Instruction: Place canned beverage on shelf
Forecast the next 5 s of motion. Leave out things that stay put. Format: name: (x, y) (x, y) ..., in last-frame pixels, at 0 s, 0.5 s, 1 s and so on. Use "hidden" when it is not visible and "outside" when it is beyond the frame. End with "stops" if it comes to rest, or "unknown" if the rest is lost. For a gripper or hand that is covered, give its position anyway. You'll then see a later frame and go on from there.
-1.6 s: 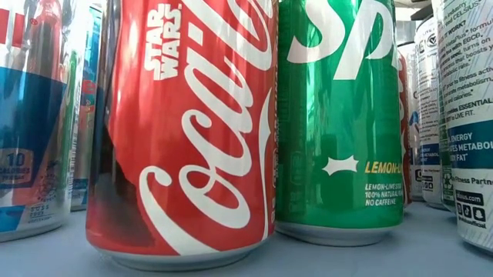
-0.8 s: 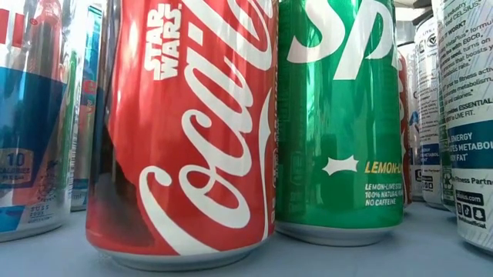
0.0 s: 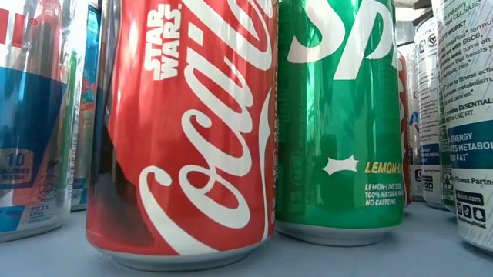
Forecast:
slim blue beverage can: (79, 109) (85, 71) hidden hidden hidden hidden hidden hidden hidden hidden hidden

